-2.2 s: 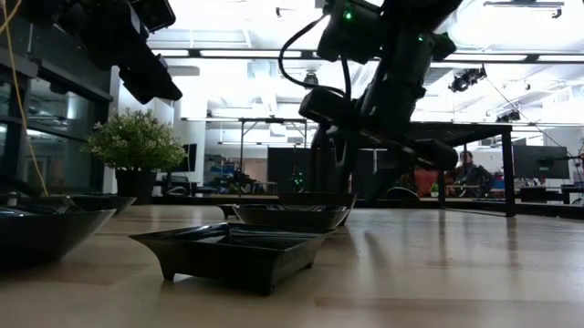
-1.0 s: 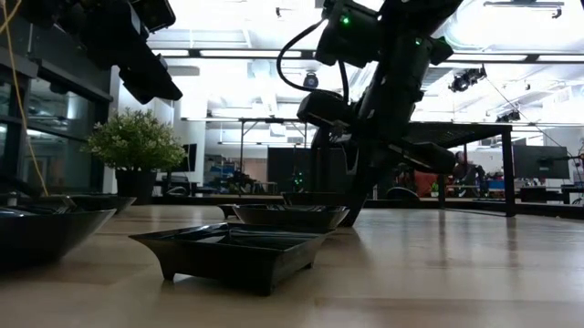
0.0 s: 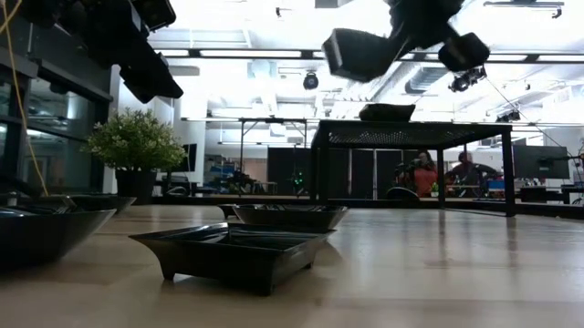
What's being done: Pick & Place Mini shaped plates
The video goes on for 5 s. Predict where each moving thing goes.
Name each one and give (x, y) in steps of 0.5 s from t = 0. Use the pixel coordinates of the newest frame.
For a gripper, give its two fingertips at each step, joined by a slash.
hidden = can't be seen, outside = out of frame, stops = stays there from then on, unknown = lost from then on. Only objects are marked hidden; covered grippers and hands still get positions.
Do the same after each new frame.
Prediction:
deep black mini dish: (357, 55) (379, 24) (380, 50) (382, 77) (384, 100) (386, 110) stops
robot's left gripper: (178, 92)/(164, 72) (178, 92)/(164, 72) (177, 92)/(162, 71) (176, 92)/(162, 71) (176, 93)/(163, 71) (177, 93)/(165, 72) (177, 94)/(166, 72) (178, 95)/(169, 72) (185, 100)/(185, 80) (187, 100)/(188, 81) (184, 99)/(181, 78)
robot's right gripper: (382, 67)/(382, 67) (397, 34)/(397, 34) (400, 52)/(400, 52) (392, 91)/(392, 91) (400, 98)/(400, 98) (395, 98)/(401, 100) (398, 84)/(404, 88) (404, 48)/(409, 53) (414, 10)/(418, 17) outside outside/(424, 6)

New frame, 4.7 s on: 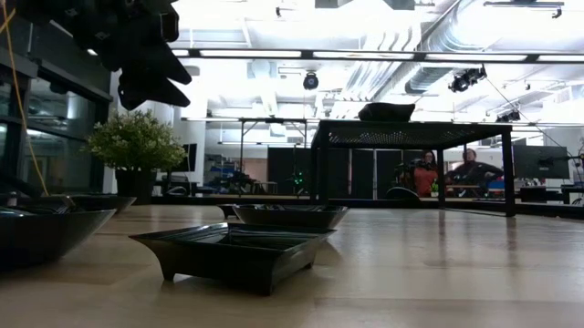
shallow rounded black mini plate: (291, 217) (291, 217) (291, 217) (291, 217) (291, 217) (291, 217) (291, 217) (292, 217) (292, 217) (291, 216) (307, 174)
robot's left gripper: (187, 101)/(188, 81) (178, 94)/(172, 72) (152, 77)/(139, 55) (128, 72)/(112, 50) (106, 73)/(88, 51) stops
robot's right gripper: outside (390, 10)/(399, 21) (337, 27)/(349, 40) (314, 74)/(328, 85) (318, 162)/(335, 169) (351, 196)/(367, 200) (343, 203)/(359, 207) (337, 218)/(353, 222) (334, 222)/(347, 225) (333, 224)/(334, 224) (351, 167)/(351, 167)

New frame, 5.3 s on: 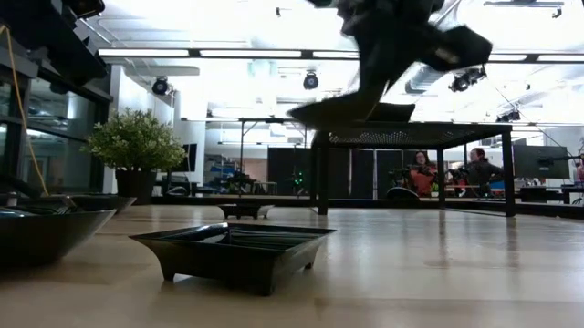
shallow rounded black mini plate: (332, 111) (395, 54) (446, 47) (448, 65) (434, 89) (427, 110) (428, 112) (428, 112) (428, 115) stops
robot's left gripper: (104, 73)/(85, 51) (108, 70)/(89, 47) (125, 58)/(113, 34) (139, 40)/(130, 14) (142, 38)/(135, 9) (144, 39)/(138, 12) (146, 42)/(142, 16) stops
robot's right gripper: (368, 109)/(368, 109) (423, 50)/(423, 50) (461, 38)/(461, 38) (458, 58)/(458, 58) (440, 85)/(440, 85) (430, 106)/(430, 106) (434, 108)/(434, 108) (434, 108)/(434, 108) (438, 117)/(438, 117) stops

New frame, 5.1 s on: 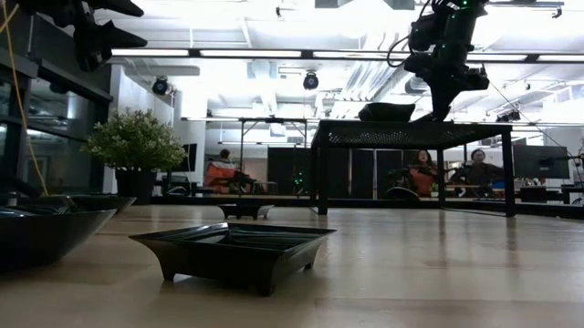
robot's left gripper: (146, 42)/(142, 16) (146, 42)/(142, 16) (146, 42)/(142, 16) (146, 42)/(142, 15) (140, 43)/(134, 15) (147, 72)/(145, 47) (183, 100)/(191, 80) (219, 121)/(231, 103) (208, 147)/(222, 132) (205, 171)/(225, 162) (212, 190)/(233, 184)
robot's right gripper: (436, 115)/(438, 115) (436, 115)/(439, 116) (439, 111)/(447, 113) (452, 82)/(457, 84) (483, 47)/(486, 48) (492, 60)/(494, 61) (489, 59)/(489, 60) (501, 33)/(501, 34) (494, 32)/(494, 32) (490, 27)/(490, 28) (491, 25)/(491, 26)

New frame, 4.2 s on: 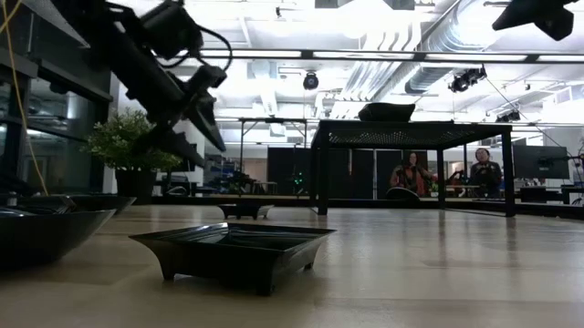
robot's left gripper: (207, 161)/(223, 146) (206, 178)/(226, 171) (207, 200)/(229, 195) (212, 201)/(234, 197) (212, 201)/(234, 197) (214, 205)/(236, 201) (216, 210)/(232, 208) (225, 207)/(232, 205) (235, 192)/(236, 191) (227, 199)/(248, 195) (226, 203)/(242, 200)

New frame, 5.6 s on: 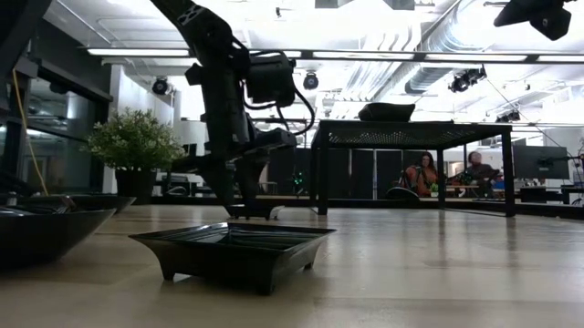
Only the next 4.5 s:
square black footed mini plate: (255, 211) (251, 212) (256, 200) (266, 163) (278, 117) (292, 63) (303, 30) (308, 20) (319, 16) (328, 17)
robot's left gripper: (231, 211)/(246, 208) (235, 209)/(236, 209) (240, 197)/(240, 197) (248, 151)/(248, 151) (261, 111)/(261, 111) (284, 62)/(284, 62) (292, 25)/(292, 25) (297, 15)/(297, 15) (313, 7)/(313, 7) (316, 6)/(316, 6)
robot's right gripper: (492, 24)/(493, 25) (493, 24)/(493, 26) (492, 24)/(493, 26) (492, 25)/(492, 26) (479, 23)/(481, 27) (441, 22)/(443, 26) (409, 24)/(410, 27) (381, 23)/(386, 33) (369, 16)/(375, 24) (346, 17)/(354, 24)

